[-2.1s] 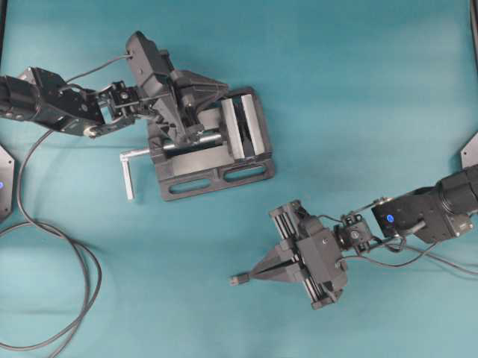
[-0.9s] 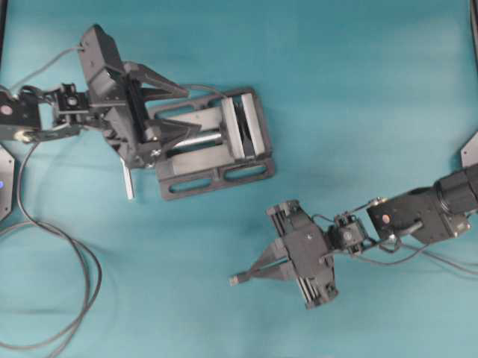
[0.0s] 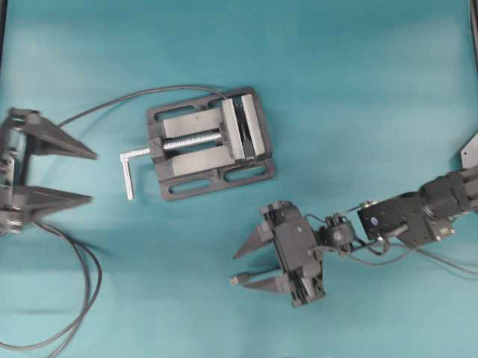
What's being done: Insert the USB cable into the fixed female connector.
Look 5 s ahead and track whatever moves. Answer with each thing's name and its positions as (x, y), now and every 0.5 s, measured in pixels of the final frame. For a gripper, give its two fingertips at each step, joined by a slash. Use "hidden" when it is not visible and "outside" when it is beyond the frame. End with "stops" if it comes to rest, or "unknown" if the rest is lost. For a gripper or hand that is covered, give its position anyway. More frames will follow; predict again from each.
black USB cable plug: (240, 279) (240, 279) (240, 279) (236, 281) (233, 283) (233, 283) (232, 261) (231, 236) (238, 217) (248, 199) (255, 195)
robot's left gripper: (94, 149)/(87, 205) (76, 152)/(68, 207) (77, 152)/(69, 207) (77, 152)/(69, 207) (77, 152)/(70, 207) (77, 153)/(70, 208) (79, 154)/(72, 207) (78, 157)/(72, 208) (78, 157)/(72, 208) (77, 175)/(65, 227) (75, 180)/(63, 231)
robot's right gripper: (245, 290)/(233, 254) (244, 289)/(233, 254) (249, 292)/(240, 264) (249, 294)/(243, 275) (246, 292)/(242, 279) (244, 290)/(241, 277) (234, 260)/(234, 247) (224, 222)/(229, 210) (239, 220)/(248, 209) (251, 198)/(263, 190) (250, 201)/(263, 196)

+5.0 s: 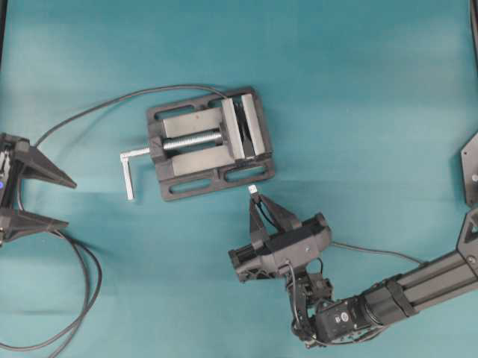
black USB cable plug: (255, 195) (257, 193) (255, 188) (254, 180) (253, 172) (253, 167) (254, 166) (254, 166) (253, 165) (252, 165) (252, 161)
robot's right gripper: (251, 200)/(264, 195) (254, 198)/(267, 194) (253, 195)/(266, 192) (249, 182)/(262, 179) (249, 176)/(262, 173) (249, 171)/(263, 169) (250, 171)/(264, 169) (250, 171)/(263, 169) (249, 171)/(262, 168) (248, 170)/(262, 167) (248, 166)/(262, 164)

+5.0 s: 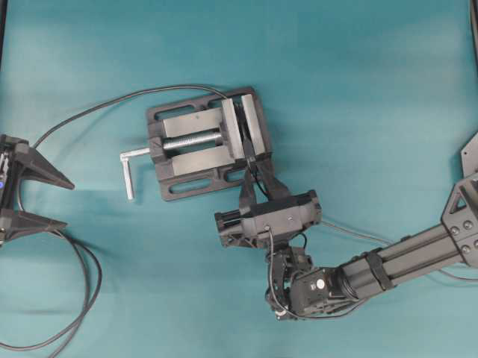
black USB cable plug: (252, 161) (252, 160) (251, 159) (250, 156) (249, 150) stops
robot's right gripper: (248, 166)/(262, 163) (250, 165)/(264, 162) (250, 164)/(263, 161) (247, 158)/(261, 156) (245, 151)/(259, 149) (245, 149)/(259, 146) (246, 148)/(260, 145) (246, 148)/(259, 146) (243, 149)/(260, 146) stops

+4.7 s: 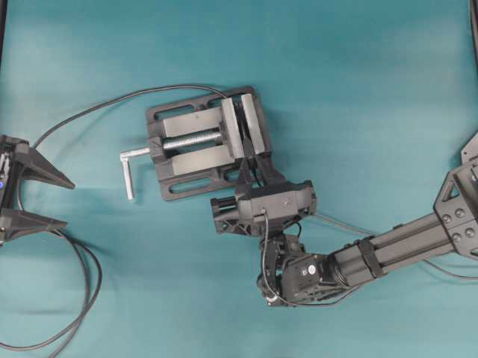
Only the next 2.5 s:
robot's right gripper: (246, 149)/(263, 147) (247, 150)/(264, 148) (250, 152)/(267, 151) (248, 155)/(268, 153) (242, 157)/(277, 154) (241, 180)/(276, 173)

